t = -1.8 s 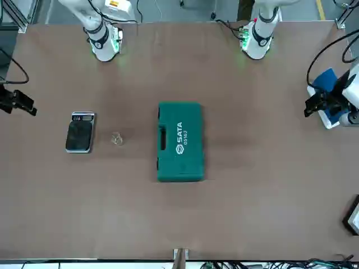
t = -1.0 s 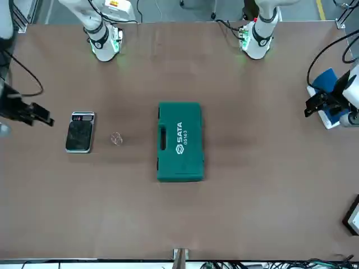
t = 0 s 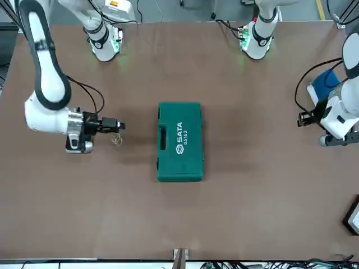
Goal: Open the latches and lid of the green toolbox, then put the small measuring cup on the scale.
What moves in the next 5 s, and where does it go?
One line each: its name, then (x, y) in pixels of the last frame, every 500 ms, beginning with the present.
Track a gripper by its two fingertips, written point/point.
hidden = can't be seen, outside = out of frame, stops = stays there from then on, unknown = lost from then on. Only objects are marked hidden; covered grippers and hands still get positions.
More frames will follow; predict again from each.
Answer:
left gripper: (125, 129)/(125, 124) (137, 137)/(140, 129) (151, 136)/(155, 129) (154, 138)/(157, 130) (158, 139)/(159, 132) (160, 139)/(160, 133) (160, 138)/(161, 135) (161, 139)/(161, 136) (161, 140)/(161, 137) (164, 138)/(164, 134) (170, 129)/(170, 125)
right gripper: (298, 127)/(297, 122) (283, 132)/(282, 127) (268, 133)/(266, 129) (254, 133)/(254, 129) (248, 135)/(247, 130) stops

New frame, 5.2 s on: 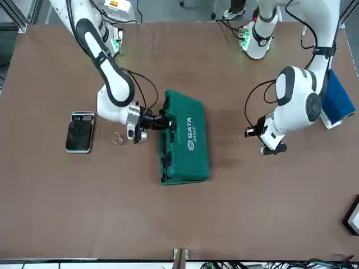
green toolbox: (185, 139) (185, 138) (186, 138) (186, 138) (199, 138) (202, 138) (203, 138) (204, 139) stops
left gripper: (172, 126)/(172, 122) (180, 118)/(180, 114) (190, 110)/(190, 105) (199, 101)/(199, 94) (205, 99)/(207, 93) (208, 101)/(210, 94) (176, 106)/(179, 101) (136, 113)/(139, 108) (96, 119)/(99, 115) (83, 117)/(86, 113) (77, 113)/(80, 108)
right gripper: (246, 137)/(245, 132) (235, 132)/(234, 128) (233, 139)/(233, 134) (235, 139)/(234, 134) (238, 136)/(237, 132) (239, 136)/(239, 132) (242, 137)/(241, 133) (244, 138)/(244, 134) (247, 139)/(246, 135) stops

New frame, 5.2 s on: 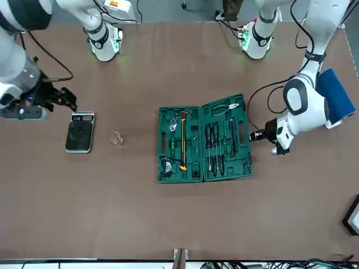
small clear measuring cup: (117, 139) (117, 139) (117, 139) (117, 139) (117, 139) (117, 139) (117, 139) (117, 139) (116, 140) (116, 141) (109, 141)
left gripper: (74, 111)/(77, 106) (102, 125)/(105, 119) (117, 133)/(120, 129) (121, 137)/(126, 133) (121, 138)/(130, 136) (120, 140)/(129, 138) (119, 140)/(127, 139) (118, 141)/(125, 140) (117, 141)/(124, 139) (116, 142)/(122, 139) (109, 141)/(115, 138)
right gripper: (249, 141)/(248, 137) (249, 144)/(248, 140) (248, 147)/(248, 143) (248, 148)/(247, 145) (247, 150)/(246, 146) (247, 151)/(247, 147) (271, 143)/(270, 138) (291, 133)/(290, 128) (298, 122)/(296, 117) (305, 111)/(303, 105) (307, 108)/(305, 102)

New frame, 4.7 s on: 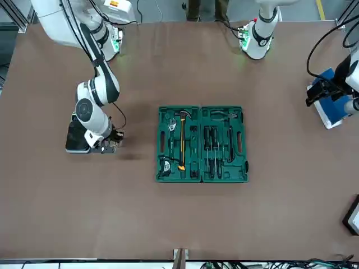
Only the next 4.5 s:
small clear measuring cup: (116, 142) (105, 141) (93, 140) (87, 139) (81, 137) (77, 136) stops
left gripper: (116, 142)/(122, 139) (105, 141)/(111, 138) (94, 140)/(99, 137) (87, 139)/(92, 135) (80, 138)/(85, 134) (76, 138)/(81, 133) (77, 138)/(81, 133) (76, 139)/(82, 131) (72, 138)/(79, 128) (64, 132)/(71, 124)
right gripper: (308, 106)/(306, 101) (306, 109)/(304, 103) (305, 111)/(303, 105) (304, 112)/(302, 105) (304, 112)/(302, 106) (303, 113)/(301, 107) (302, 114)/(301, 108) (305, 115)/(303, 109) (305, 115)/(303, 109) (301, 115)/(300, 110)

